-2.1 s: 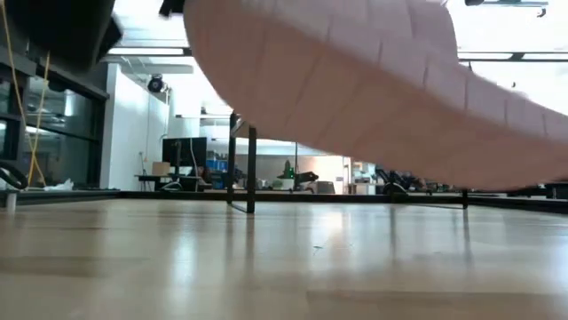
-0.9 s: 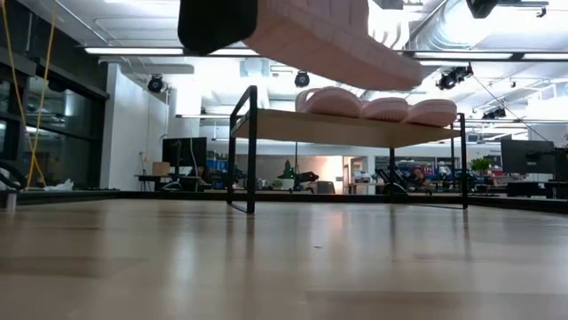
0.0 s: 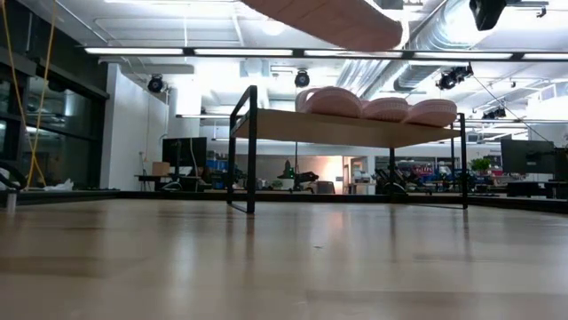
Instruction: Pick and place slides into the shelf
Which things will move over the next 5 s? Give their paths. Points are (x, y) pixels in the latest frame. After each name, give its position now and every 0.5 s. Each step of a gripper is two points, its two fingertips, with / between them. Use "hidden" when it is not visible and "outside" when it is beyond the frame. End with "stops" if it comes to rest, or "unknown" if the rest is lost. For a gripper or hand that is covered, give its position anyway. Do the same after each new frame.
pink slide sandal: (327, 0) hidden hidden (352, 0) (352, 0) (364, 0) (366, 0) (357, 0) (368, 0) (366, 0) (359, 0)
robot's right gripper: outside outside outside outside outside outside outside/(409, 3) outside/(400, 16) outside/(383, 10) outside (369, 6)/(369, 12)

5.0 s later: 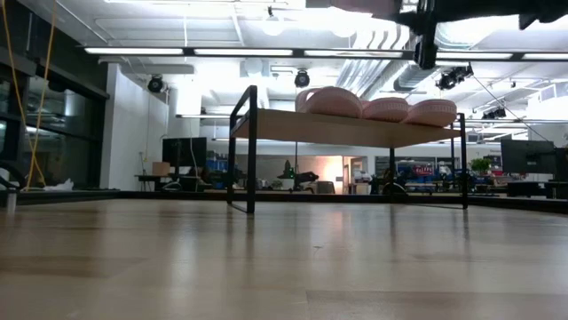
pink slide sandal: (359, 0) (334, 0) (308, 15) (281, 40) (278, 60) (277, 71) (278, 68) (280, 65) (278, 64) (273, 66) (272, 68)
robot's right gripper: (369, 6)/(369, 12) outside outside/(335, 2) (303, 23)/(303, 27) (295, 44)/(294, 47) (291, 55)/(290, 58) (290, 56)/(289, 60) (292, 50)/(291, 54) (287, 55)/(285, 64) (284, 69)/(285, 85) (284, 73)/(287, 90)

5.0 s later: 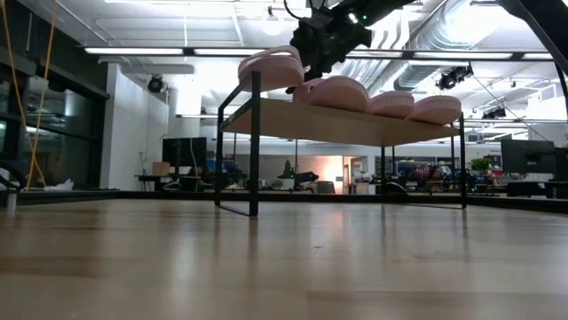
robot's right gripper: (284, 73)/(287, 90) (283, 72)/(287, 89) (283, 72)/(287, 88) (283, 72)/(287, 88) (283, 72)/(287, 88) (282, 72)/(287, 88) (293, 76)/(296, 93) (287, 64)/(288, 82) (290, 71)/(291, 76) (294, 65)/(293, 69) (282, 71)/(282, 75)

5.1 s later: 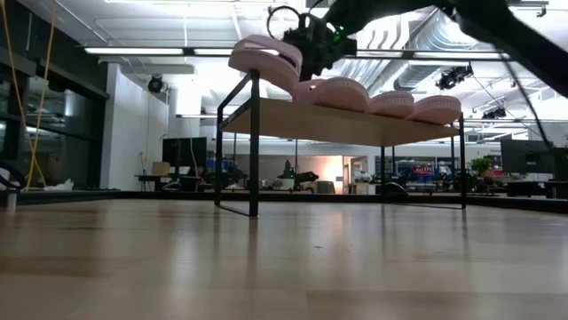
pink slide sandal: (268, 64) (286, 71) (280, 74) (276, 76) (276, 77) (276, 77) (276, 77) (276, 78) (277, 79) (275, 80) (272, 81)
robot's right gripper: (280, 71)/(280, 74) (289, 81)/(288, 84) (283, 84)/(282, 90) (284, 100)/(285, 113) (283, 59)/(283, 75) (270, 28)/(266, 42) (264, 33)/(264, 34) (260, 49)/(260, 49) (270, 67)/(270, 67) (272, 103)/(272, 103) (268, 87)/(268, 87)

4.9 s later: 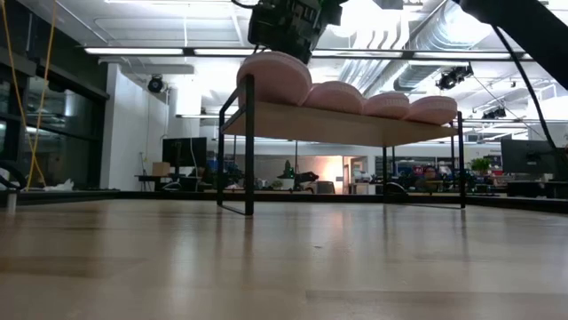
robot's right gripper: (270, 95)/(270, 95) (275, 68)/(275, 68) (279, 62)/(279, 62) (310, 61)/(310, 61) (311, 57)/(307, 62) (292, 53)/(291, 57) outside/(300, 1) outside outside outside outside

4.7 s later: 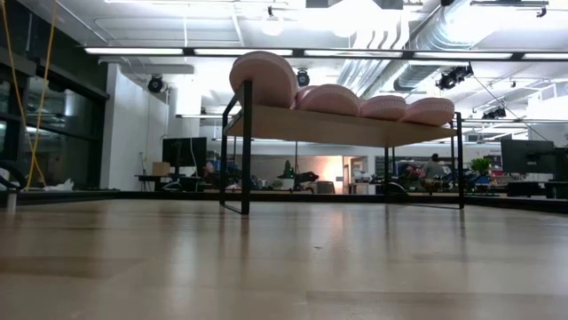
robot's left gripper: outside outside outside outside outside outside outside (172, 1)/outside (163, 28)/(160, 16) (144, 11)/outside (139, 12)/outside

